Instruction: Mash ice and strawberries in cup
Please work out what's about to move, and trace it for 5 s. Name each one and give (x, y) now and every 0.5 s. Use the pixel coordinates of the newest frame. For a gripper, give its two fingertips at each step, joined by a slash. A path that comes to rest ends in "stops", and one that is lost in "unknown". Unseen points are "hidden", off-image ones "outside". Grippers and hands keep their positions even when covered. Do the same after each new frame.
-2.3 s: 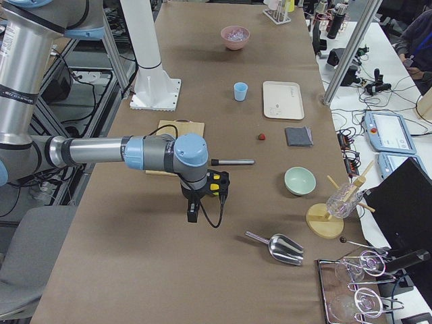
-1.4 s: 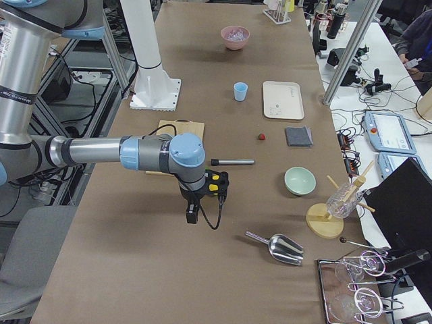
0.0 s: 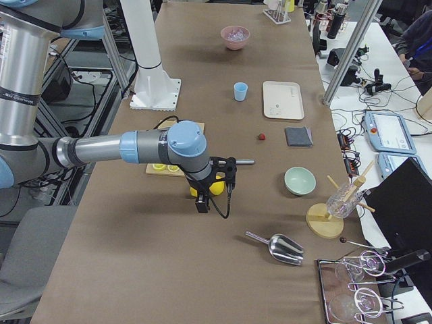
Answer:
clear ice cube: (232, 37) (232, 37) (232, 37) (232, 37) (232, 37) (232, 37) (232, 37) (232, 37) (232, 38) (236, 37) (243, 35)
robot's left gripper: outside outside outside (243, 3)/(240, 5) (240, 19)/(237, 22) (235, 31)/(232, 36) (233, 36)/(230, 41) (233, 38)/(230, 42) (233, 40)/(231, 42) (234, 37)/(233, 38) (243, 35)/(242, 36)
robot's right gripper: (209, 184)/(207, 208) (212, 182)/(213, 207) (216, 174)/(219, 198) (223, 162)/(224, 184) (226, 156)/(226, 178) stops

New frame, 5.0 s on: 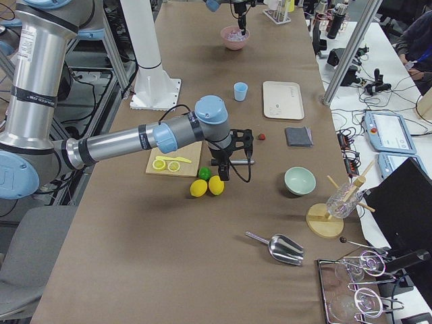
clear ice cube: (244, 34) (244, 52) (242, 63) (241, 73) (240, 82) hidden hidden hidden hidden hidden hidden
robot's left gripper: (243, 36)/(242, 37) (244, 53)/(243, 54) (240, 71)/(239, 72) (238, 79)/(238, 80) (239, 82)/(239, 84) (239, 82)/(239, 84) (240, 77)/(239, 81) (242, 55)/(239, 60) (243, 28)/(238, 34) (241, 26)/(237, 32) (239, 34)/(235, 39)
robot's right gripper: (227, 158)/(227, 179) (225, 160)/(226, 182) (221, 169)/(224, 191) (223, 175)/(225, 197) (224, 171)/(226, 192) (223, 171)/(225, 193) (223, 173)/(225, 194) (223, 177)/(225, 198) stops

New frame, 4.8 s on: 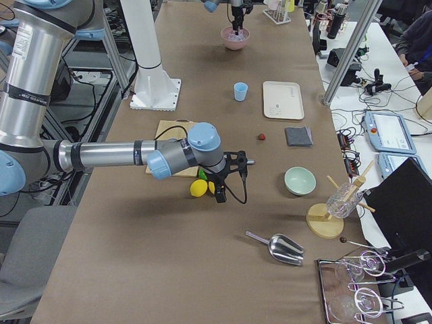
clear ice cube: (240, 36) (240, 36) (240, 36) (240, 36) (240, 36) (245, 32) (248, 34) (247, 50) (246, 67) (243, 78) (240, 82)
robot's left gripper: (240, 32)/(236, 37) (238, 35)/(236, 39) (238, 37)/(236, 39) (239, 37)/(237, 40) (239, 37)/(238, 39) (241, 33)/(240, 34) (248, 32)/(247, 33) (246, 51)/(245, 51) (243, 69)/(243, 69) (242, 79)/(242, 80) (239, 81)/(239, 83)

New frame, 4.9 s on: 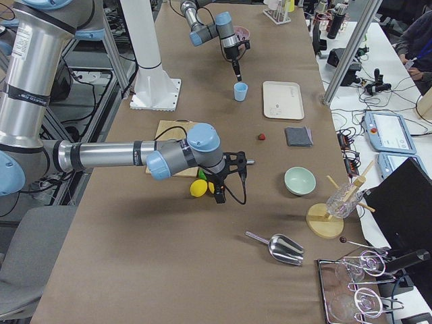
robot's left gripper: (240, 81)/(240, 82) (237, 78)/(237, 82) (240, 56)/(238, 63) (247, 29)/(243, 37) (245, 25)/(240, 33) (240, 26)/(235, 34) (238, 29)/(233, 36) (235, 34)/(231, 41) stops

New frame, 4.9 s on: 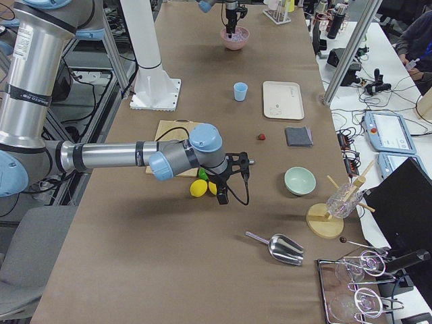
robot's left gripper: (232, 35)/(229, 40) (235, 33)/(231, 37) (242, 23)/(241, 28) (241, 25)/(242, 29) (233, 33)/(233, 37) (230, 37)/(230, 41) (227, 39)/(228, 42) (226, 39)/(228, 42) (226, 39)/(229, 42) (226, 43)/(229, 45) (225, 44)/(228, 47)

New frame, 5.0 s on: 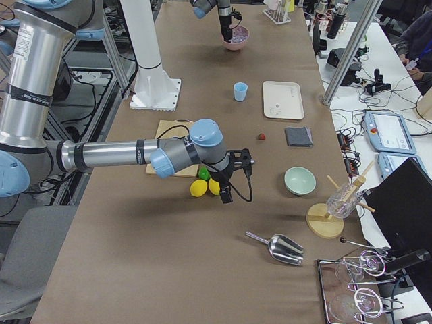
clear ice cube: (229, 40) (229, 40) (230, 40) (240, 38) (245, 46) (243, 65) hidden hidden hidden hidden hidden
robot's left gripper: (225, 44)/(228, 47) (226, 46)/(228, 47) (227, 43)/(228, 43) (235, 36)/(236, 37) (246, 44)/(246, 44) (244, 64)/(244, 65) (240, 80)/(241, 81) (240, 83)/(240, 84) (239, 77)/(242, 80) (241, 52)/(239, 59) (255, 21)/(250, 29)
robot's right gripper: (228, 180)/(230, 201) (229, 178)/(231, 200) (229, 178)/(231, 199) (229, 178)/(231, 199) (229, 179)/(231, 200) (229, 179)/(230, 200) (229, 179)/(230, 200) (229, 179)/(230, 200) (230, 178)/(232, 199) (232, 174)/(234, 194) (238, 162)/(240, 183)

